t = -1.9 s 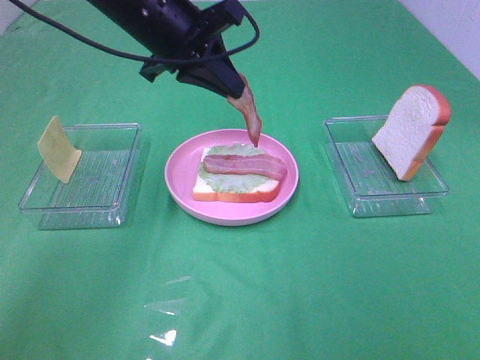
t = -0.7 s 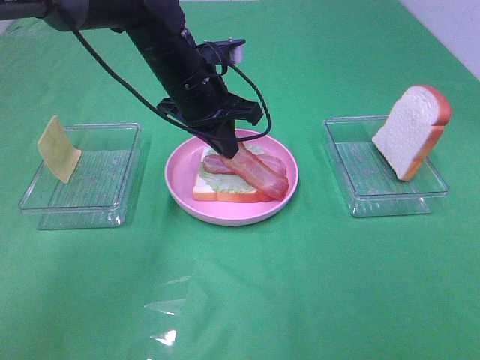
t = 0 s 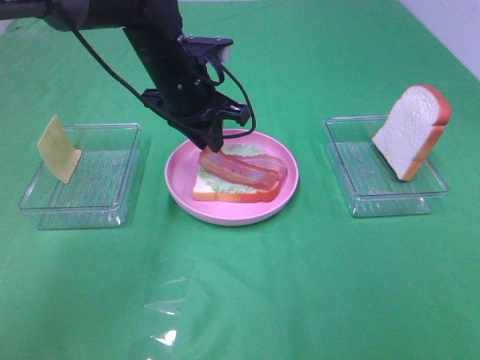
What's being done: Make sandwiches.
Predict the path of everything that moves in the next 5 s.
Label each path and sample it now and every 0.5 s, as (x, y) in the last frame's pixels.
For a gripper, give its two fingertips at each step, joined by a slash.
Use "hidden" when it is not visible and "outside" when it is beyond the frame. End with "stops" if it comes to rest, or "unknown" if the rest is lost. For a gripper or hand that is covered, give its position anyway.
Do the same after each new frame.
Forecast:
yellow cheese slice: (59, 150) (59, 150) (59, 150) (59, 150) (59, 150) (59, 150) (59, 150) (59, 149) (56, 143) (53, 138) (92, 88)
left gripper: (204, 148)/(217, 151) (168, 102)/(230, 116) (114, 51)/(183, 67) (78, 83)/(146, 93) (42, 116)/(110, 120) (22, 139)/(83, 140) (33, 144)/(75, 144) (40, 145)/(69, 146) (42, 140)/(61, 139) (45, 135)/(52, 133) (82, 87)/(88, 81)

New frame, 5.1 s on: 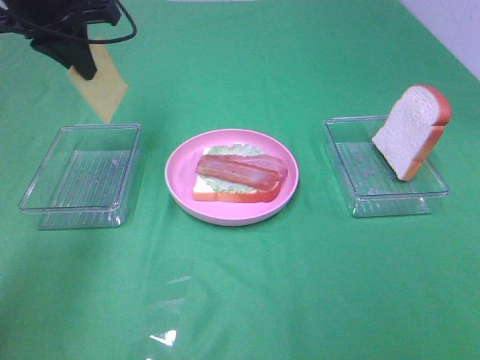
yellow cheese slice: (98, 80) (199, 95) (245, 148) (249, 156) (245, 158) (240, 169) stops
left gripper: (89, 79)/(95, 72) (194, 96)/(199, 88) (242, 146)/(247, 139) (244, 156)/(248, 149) (232, 152)/(244, 146) (163, 115)/(225, 118) outside outside outside outside outside

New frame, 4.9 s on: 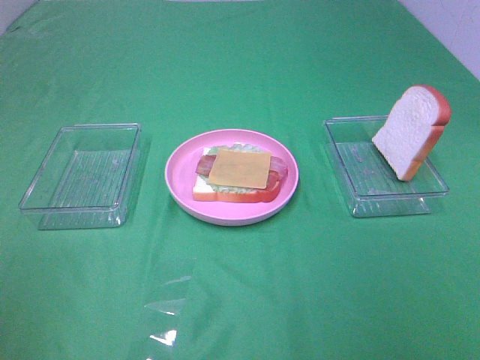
right gripper: outside outside outside outside outside outside outside (463, 88)/(478, 92) (441, 88)/(475, 92) (400, 88)/(466, 92) (402, 96)/(466, 103)

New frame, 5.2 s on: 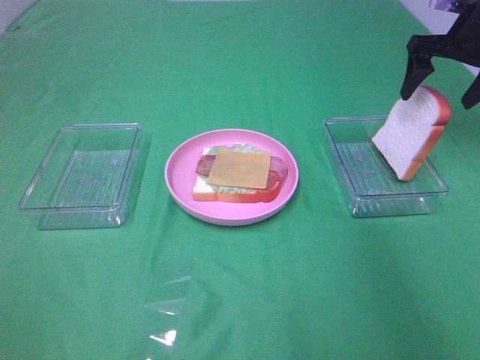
white bread slice: (413, 132) (413, 132) (412, 132) (411, 132) (413, 126) (427, 88) (327, 55) (283, 92) (239, 130) (225, 147) (230, 152)
right gripper: (404, 100)/(466, 108) (393, 111)/(446, 114) (399, 117)/(443, 113) (404, 118)/(440, 113) (411, 114)/(440, 108) (427, 73)/(458, 69) (335, 36)/(362, 49) (290, 76)/(316, 87) (245, 116)/(269, 126) (229, 135)/(254, 144) (231, 134)/(262, 150)

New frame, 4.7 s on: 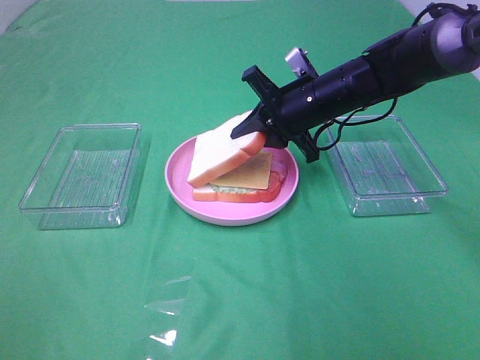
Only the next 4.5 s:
white bread slice: (227, 148) (232, 156) (234, 160) stops
right gripper: (232, 137)/(257, 146) (230, 131)/(267, 153) (280, 112)/(337, 126) (358, 108)/(425, 117) (431, 133)/(478, 140) (467, 174)/(478, 180) outside outside outside outside

